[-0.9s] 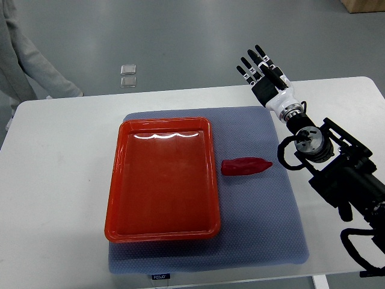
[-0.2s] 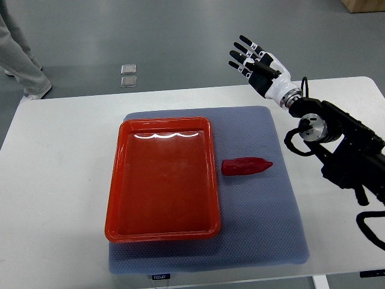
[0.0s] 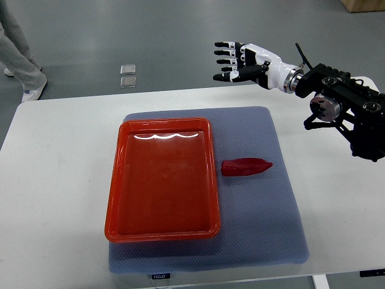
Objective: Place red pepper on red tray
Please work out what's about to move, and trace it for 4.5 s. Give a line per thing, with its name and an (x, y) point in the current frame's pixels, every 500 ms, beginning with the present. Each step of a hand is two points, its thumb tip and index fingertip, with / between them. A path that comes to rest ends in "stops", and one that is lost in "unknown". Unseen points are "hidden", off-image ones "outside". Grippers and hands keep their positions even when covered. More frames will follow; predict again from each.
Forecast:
red pepper: (245, 166) (245, 166) (245, 166) (245, 166) (245, 166) (249, 166) (235, 119) (169, 128) (167, 149) (173, 160)
black and white robot hand: (214, 78)/(215, 44) (226, 147)/(208, 115) (243, 170)/(226, 135) (243, 175)/(226, 144) (242, 180)/(226, 153) (248, 177)/(233, 160) (237, 129)/(220, 114) (172, 137)/(156, 124) (169, 159)/(155, 146) (175, 169)/(159, 151)

